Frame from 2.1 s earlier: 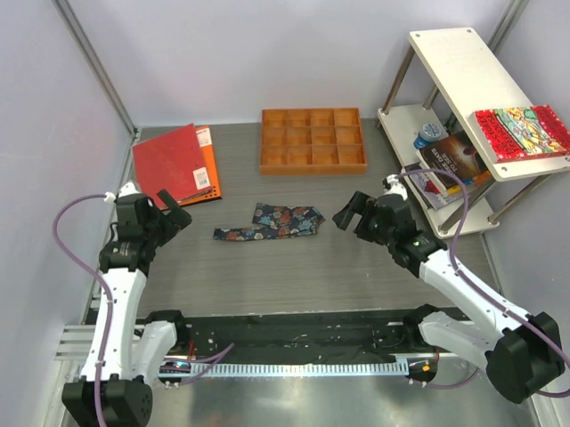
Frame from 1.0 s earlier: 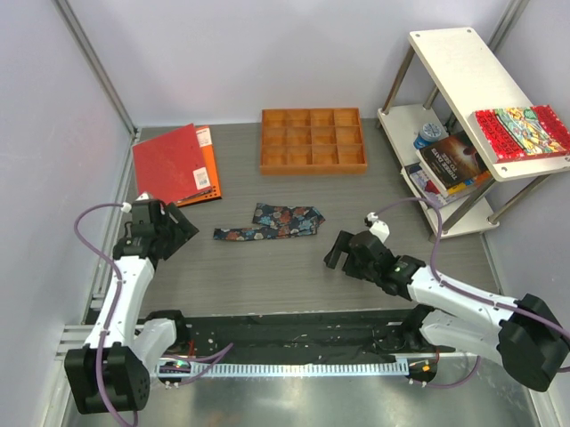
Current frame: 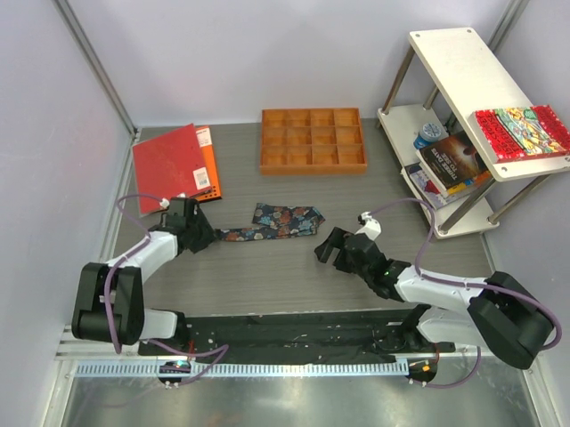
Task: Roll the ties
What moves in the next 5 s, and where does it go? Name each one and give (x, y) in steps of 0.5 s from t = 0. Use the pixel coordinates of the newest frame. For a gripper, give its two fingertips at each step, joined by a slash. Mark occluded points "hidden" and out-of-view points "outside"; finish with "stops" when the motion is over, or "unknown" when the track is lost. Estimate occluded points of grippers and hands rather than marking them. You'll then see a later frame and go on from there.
dark floral tie: (279, 223) (280, 222) (280, 222) (283, 222) (284, 221) (276, 215) (271, 213) (265, 211) (262, 210) (258, 207) (256, 208)
robot's left gripper: (208, 243)/(217, 237) (207, 238)/(218, 232) (210, 233)/(220, 227) (220, 223)/(224, 221) (226, 221)/(226, 221) (219, 186)/(219, 186) (218, 192)/(218, 192) (217, 192)/(217, 192) (214, 192)/(215, 191) (205, 172)/(205, 172) (205, 174)/(205, 174)
robot's right gripper: (317, 250)/(341, 258) (314, 248)/(337, 255) (310, 247)/(334, 254) (308, 247)/(332, 253) (312, 245)/(335, 252) (322, 231)/(338, 244) (305, 226)/(313, 232) (303, 229)/(304, 230) (303, 231)/(303, 231) (312, 234)/(323, 239) (291, 221)/(300, 224)

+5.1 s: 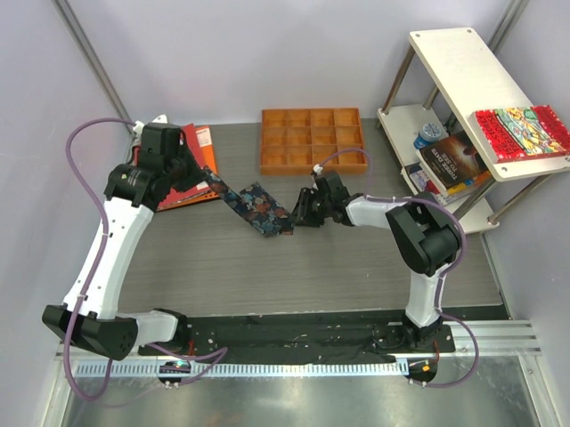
dark floral tie: (256, 208) (256, 209) (263, 211) (264, 212) (274, 228) (286, 242) (279, 242) (279, 242) (279, 242) (280, 238) (283, 232)
robot's left gripper: (205, 175)/(206, 174) (205, 177)/(206, 177) (192, 153)/(192, 153) (177, 151)/(177, 151) (152, 160)/(152, 160) (163, 238)/(163, 238) (140, 240)/(159, 222) (195, 227)/(205, 223) (201, 240)/(210, 237) (207, 250)/(216, 248) (214, 258)/(231, 250)
robot's right gripper: (289, 222)/(296, 224) (289, 224)/(289, 224) (324, 245)/(324, 245) (363, 255)/(363, 255) (388, 247)/(388, 247) (389, 245)/(389, 245) (371, 218)/(396, 214) (285, 250)/(295, 249) (239, 267)/(246, 268) (240, 251)/(245, 251) (248, 249)/(256, 250)

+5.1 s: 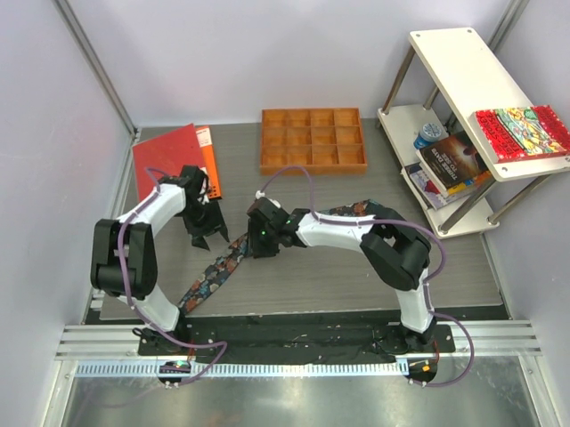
dark floral tie: (283, 230) (286, 229) (297, 223) (315, 213) (316, 213) stops
robot's left gripper: (211, 248)/(228, 240) (205, 257)/(219, 251) (213, 260)/(225, 255) (247, 248)/(259, 245) (238, 245)/(248, 243) (241, 251)/(249, 249) (244, 253)/(251, 251) (245, 239)/(250, 237) (247, 242)/(249, 242) (249, 250)/(252, 250) (223, 243)/(243, 239)
robot's right gripper: (246, 256)/(254, 257) (282, 258)/(291, 259) (310, 218)/(316, 221) (349, 207)/(355, 210) (299, 252)/(305, 253) (273, 254)/(275, 254) (262, 241)/(264, 241) (273, 251)/(274, 251) (267, 259)/(268, 259) (261, 244)/(261, 244) (266, 246)/(267, 246)

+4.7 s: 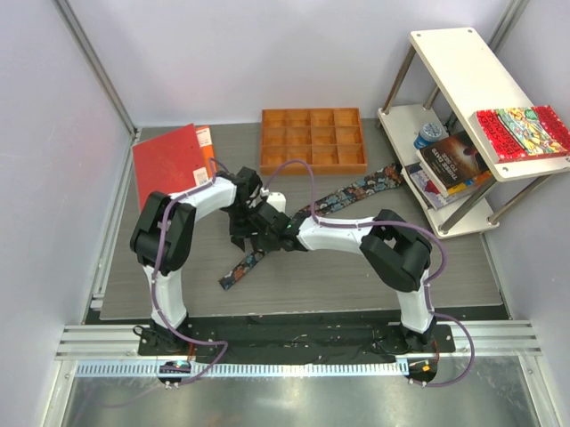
robot's left gripper: (246, 250)/(255, 249) (212, 244)/(232, 238) (209, 277)/(219, 270) (215, 284)/(227, 276) (219, 288)/(228, 282) (224, 281)/(226, 280) (221, 283)/(223, 282) (220, 282)/(221, 281) (221, 269)/(222, 268) (224, 270)/(224, 270) (230, 268)/(230, 268)
robot's right gripper: (262, 245)/(262, 244) (264, 242)/(265, 242) (269, 250)/(270, 250) (275, 253)/(276, 253) (276, 254)/(277, 254) (270, 255)/(271, 255) (242, 263)/(242, 263) (237, 274)/(237, 274) (228, 285)/(228, 285) (230, 286)/(230, 286) (254, 289)/(255, 289)

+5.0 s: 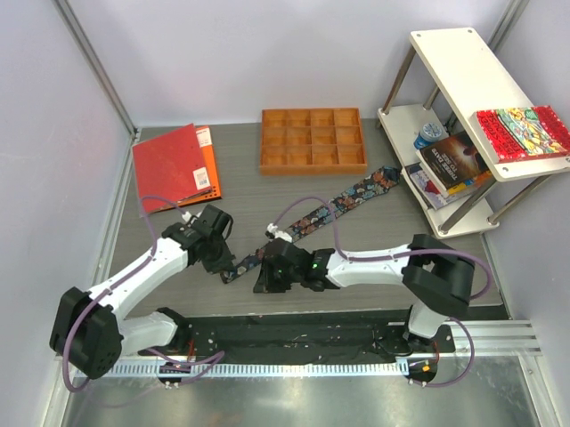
robot's left gripper: (230, 268)/(231, 267) (239, 263)/(239, 263) (242, 261)/(246, 259) (239, 254)/(256, 245) (212, 244)/(232, 231) (204, 266)/(225, 253) (211, 274)/(229, 262) (221, 272)/(234, 263) (224, 276)/(235, 268) (222, 269)/(232, 261) (229, 266)/(230, 266)
robot's right gripper: (256, 289)/(256, 289) (271, 287)/(272, 287) (272, 285)/(272, 285) (253, 268)/(253, 268) (237, 259)/(238, 259) (240, 257)/(241, 257) (251, 259)/(251, 259) stops

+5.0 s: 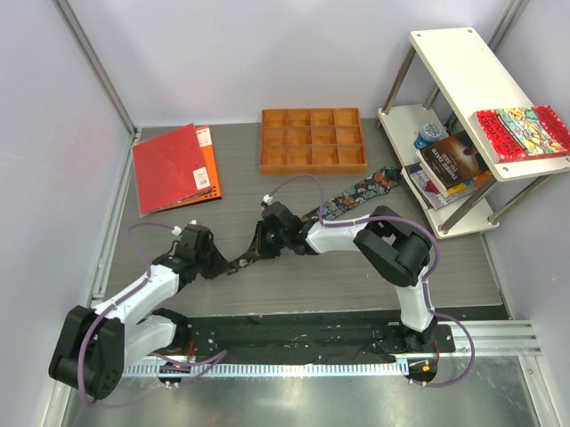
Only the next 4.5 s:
dark floral tie: (322, 213) (317, 217) (307, 224) (306, 222) (306, 222) (311, 220) (316, 216) (313, 217) (303, 220) (298, 221)
robot's left gripper: (230, 266)/(230, 266) (225, 254)/(225, 254) (215, 262)/(216, 262) (212, 266)/(213, 265) (213, 266)/(213, 266) (220, 260)/(220, 260) (229, 254)/(230, 254) (230, 253)/(230, 253) (220, 255)/(221, 255) (208, 253)/(208, 253)
robot's right gripper: (247, 257)/(247, 257) (239, 265)/(239, 265) (230, 276)/(230, 276) (233, 261)/(233, 261) (222, 266)/(222, 266) (244, 260)/(244, 260) (254, 249)/(254, 249) (244, 257)/(245, 257) (228, 266)/(228, 266) (234, 259)/(234, 259)

